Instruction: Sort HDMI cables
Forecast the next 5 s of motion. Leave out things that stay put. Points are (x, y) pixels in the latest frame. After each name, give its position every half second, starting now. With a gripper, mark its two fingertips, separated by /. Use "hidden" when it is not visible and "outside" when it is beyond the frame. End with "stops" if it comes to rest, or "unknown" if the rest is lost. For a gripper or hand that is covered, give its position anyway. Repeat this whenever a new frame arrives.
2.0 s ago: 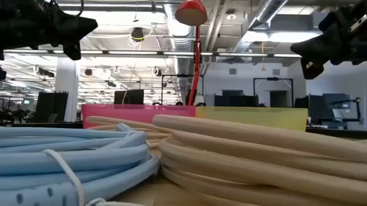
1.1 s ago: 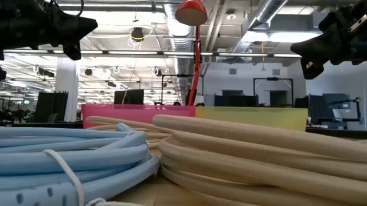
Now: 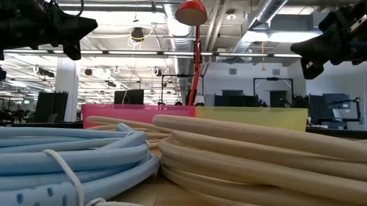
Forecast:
robot's left gripper: (97, 25)/(96, 24) (97, 24)/(96, 23) (97, 24)/(96, 23) (97, 24)/(97, 23) (119, 11)/(119, 11) (132, 10)/(132, 9) outside outside stops
robot's right gripper: (291, 48)/(290, 49) (291, 48)/(290, 48) (291, 48)/(290, 48) (290, 39)/(289, 40) (284, 16)/(284, 16) (272, 32)/(272, 32) (271, 26)/(271, 26) (271, 59)/(271, 59) (272, 80)/(275, 82) (266, 117)/(278, 118) (268, 137)/(276, 136)

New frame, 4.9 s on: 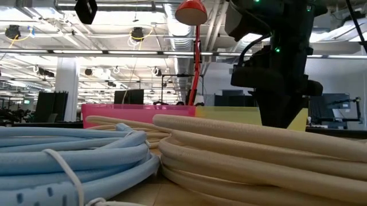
light blue coiled cable: hidden (265, 128) (244, 57) (238, 43) (236, 65) (232, 98) hidden hidden hidden hidden hidden
light blue coiled cable with white tie: (72, 165) (65, 165) stops
beige coiled cable: (267, 164) (260, 164) stops
robot's right gripper: (267, 137)/(277, 136) (275, 137)/(276, 136) (253, 65)/(253, 65) (249, 44)/(249, 44) (247, 65)/(247, 65) (240, 96)/(240, 96) (237, 118)/(237, 118) (237, 121)/(239, 120) (231, 108)/(234, 106) (220, 44)/(223, 46) outside

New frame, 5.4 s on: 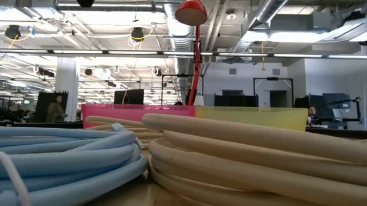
beige coiled cable: (132, 133) (132, 133) (132, 133) (132, 133) (132, 133) (132, 133) (132, 133) (132, 134) (132, 128) (130, 100) (128, 71)
robot's left gripper: outside outside outside outside outside (108, 53)/(100, 46) (94, 92)/(81, 88) (97, 106)/(83, 105) (92, 123)/(77, 124) (102, 141)/(90, 144) (99, 91)/(99, 91)

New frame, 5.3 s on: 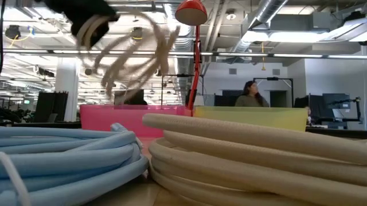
beige coiled cable: (127, 54) (134, 69) (141, 83) hidden hidden hidden hidden hidden hidden hidden hidden
robot's left gripper: (116, 17)/(116, 16) (142, 24)/(142, 24) (148, 59)/(149, 59) (147, 98)/(148, 98) (148, 99)/(151, 99) (148, 20)/(148, 18) outside stops

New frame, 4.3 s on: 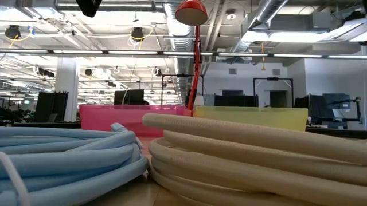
beige coiled cable: hidden hidden hidden hidden (361, 122) (354, 77) (303, 35) (223, 21) (197, 22) (177, 18) (174, 19)
robot's right gripper: outside outside outside outside outside outside (274, 2)/(275, 4) outside outside outside outside

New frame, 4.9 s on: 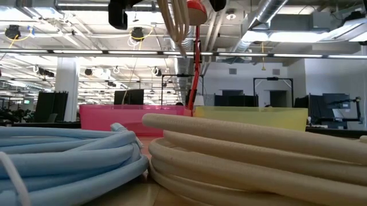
beige coiled cable: (174, 19) (174, 18) (174, 16) (165, 21) (144, 40) (130, 60) (123, 78) (128, 96) (130, 110) hidden hidden
robot's left gripper: outside outside outside outside (145, 13)/(145, 10) (131, 42)/(131, 40) (125, 62)/(126, 62) (133, 89)/(133, 89) (136, 104)/(138, 105) (148, 69)/(151, 64) outside
robot's right gripper: outside outside outside outside outside outside/(249, 4) (250, 15)/(250, 16) (248, 18)/(248, 18) (248, 18)/(248, 18) (248, 18)/(248, 18) (251, 14)/(251, 14)

